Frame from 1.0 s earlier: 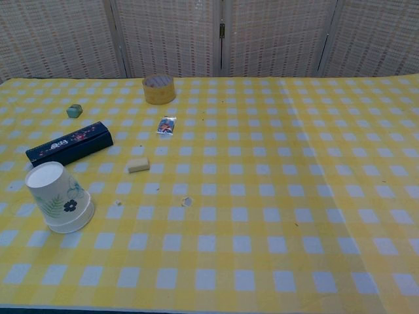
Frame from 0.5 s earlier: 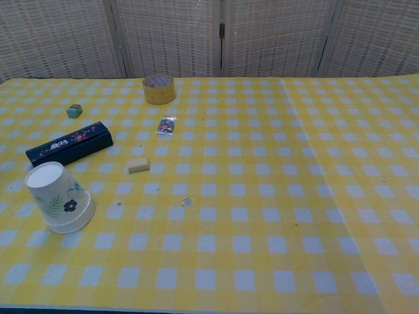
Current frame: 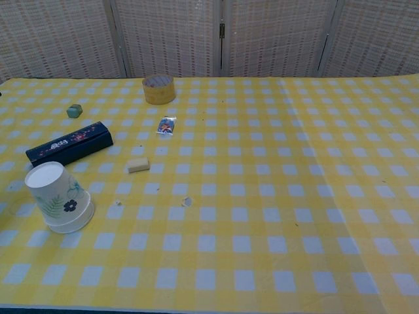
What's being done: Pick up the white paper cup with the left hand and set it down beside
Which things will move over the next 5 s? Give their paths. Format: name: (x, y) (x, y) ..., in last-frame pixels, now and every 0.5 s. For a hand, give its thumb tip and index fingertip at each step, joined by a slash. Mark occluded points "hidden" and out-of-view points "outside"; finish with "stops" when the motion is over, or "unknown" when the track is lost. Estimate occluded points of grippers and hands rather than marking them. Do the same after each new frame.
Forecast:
white paper cup with fern and flower print: (57, 193) (57, 193) (57, 193) (57, 193) (57, 193) (57, 193) (55, 183) (41, 152) (15, 163) (10, 181) (17, 194)
left robot hand: outside (9, 190)/(69, 139) (19, 191)/(75, 150) (24, 194)/(75, 160) (26, 194)/(72, 164) (29, 191)/(70, 165) (27, 181)/(67, 157) (12, 150)/(49, 124) (3, 162)/(20, 136) (0, 180)/(18, 155) (0, 192)/(29, 167)

